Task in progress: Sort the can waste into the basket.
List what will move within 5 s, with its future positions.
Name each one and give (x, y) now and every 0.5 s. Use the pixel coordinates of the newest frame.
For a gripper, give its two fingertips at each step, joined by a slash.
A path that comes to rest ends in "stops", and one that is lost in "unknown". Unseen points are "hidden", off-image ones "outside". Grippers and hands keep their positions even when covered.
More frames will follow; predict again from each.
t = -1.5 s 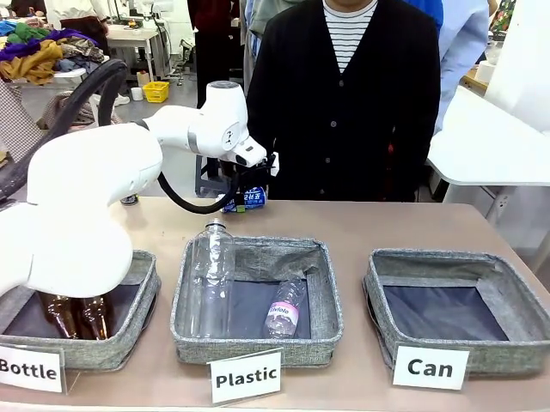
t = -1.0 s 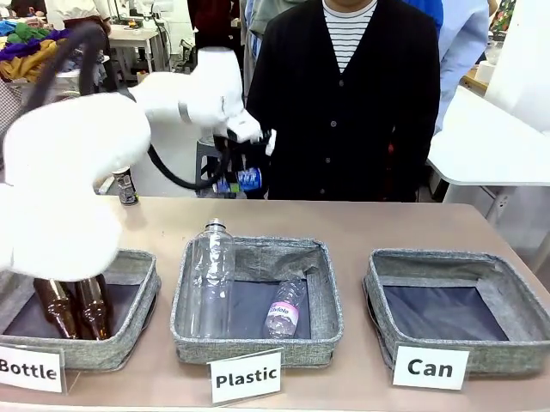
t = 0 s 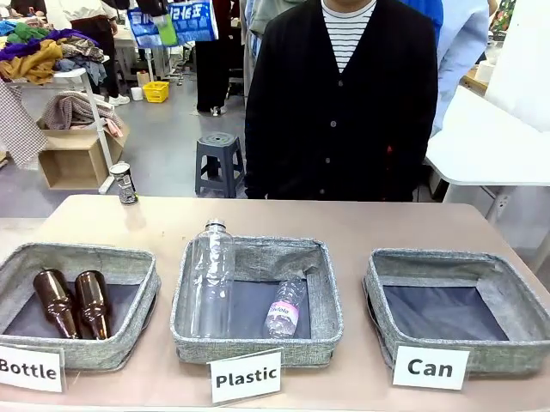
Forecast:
blue crushed drink can: (173, 23) (151, 102) (130, 180) (136, 184) (160, 183) (355, 209) (477, 239) (491, 247) (485, 286) (476, 315) (467, 317)
left gripper: (170, 44)/(168, 23) (148, 120)/(149, 101) (125, 196)/(130, 179) (135, 202)/(135, 182) (160, 202)/(156, 181) (353, 232)/(346, 209) (475, 262)/(466, 239) (487, 268)/(480, 246) (478, 269)/(480, 238) (452, 241)/(457, 209) (364, 180)/(365, 165)

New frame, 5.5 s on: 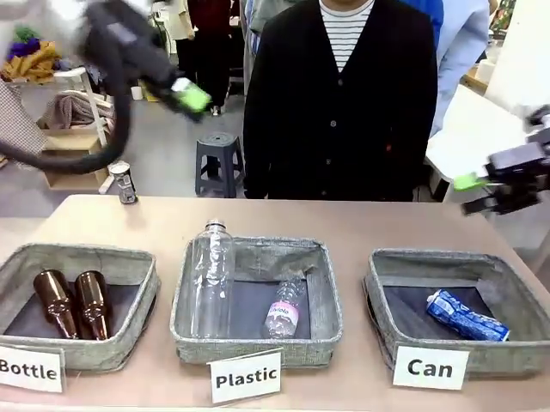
left gripper: (206, 103)/(198, 119) (84, 142)/(85, 170) (53, 168)/(61, 197) (57, 165)/(61, 189) (47, 167)/(37, 163) (64, 183)/(57, 163) (66, 183)/(59, 164) (80, 182)/(75, 165) (90, 183)/(89, 165) (103, 189)/(104, 173) (118, 188)/(117, 174)
right gripper: (455, 184)/(462, 209) (382, 158)/(387, 195) (376, 146)/(381, 187) stops

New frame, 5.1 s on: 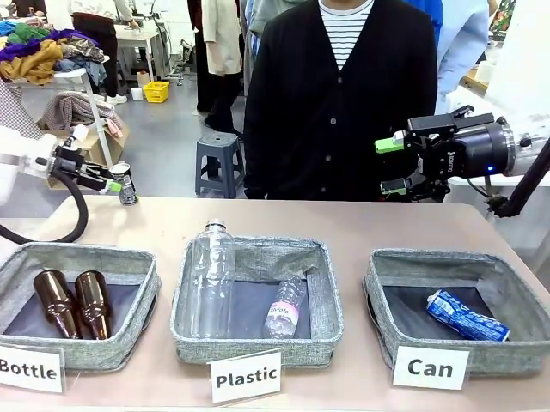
black dented drink can: (125, 184) (125, 184) (125, 185) (80, 180) (35, 175) (49, 175) (103, 177) (243, 185) (410, 248) (444, 256) (445, 256)
left gripper: (121, 188)/(119, 174) (130, 189)/(128, 175) (137, 191)/(133, 179) (90, 188)/(95, 177) (44, 185)/(57, 174) (59, 185)/(74, 175) (114, 188)/(127, 178) (259, 198)/(263, 186) (427, 263)/(417, 247) (460, 271)/(451, 256) (460, 271)/(452, 256)
right gripper: (376, 146)/(381, 187) (376, 146)/(381, 187) (376, 146)/(381, 187) (376, 146)/(381, 187) (376, 146)/(381, 187) (398, 156)/(409, 194) (436, 174)/(457, 205) (517, 192)/(545, 222) outside outside outside

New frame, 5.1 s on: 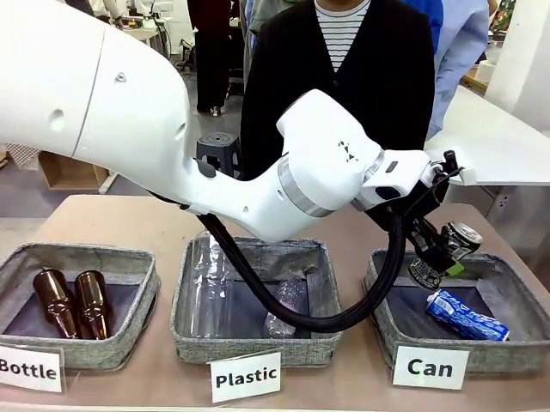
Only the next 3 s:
black dented drink can: (445, 256) (449, 282) (449, 314) stops
left gripper: (461, 271)/(452, 256) (469, 277)/(459, 250) (453, 260)/(443, 235) (372, 197)/(358, 187) (231, 122)/(220, 138) (143, 124)/(148, 148) (150, 124)/(156, 148)
right gripper: outside outside outside (478, 167)/(497, 200) (375, 125)/(384, 162) (343, 123)/(345, 159) (345, 122)/(346, 158)

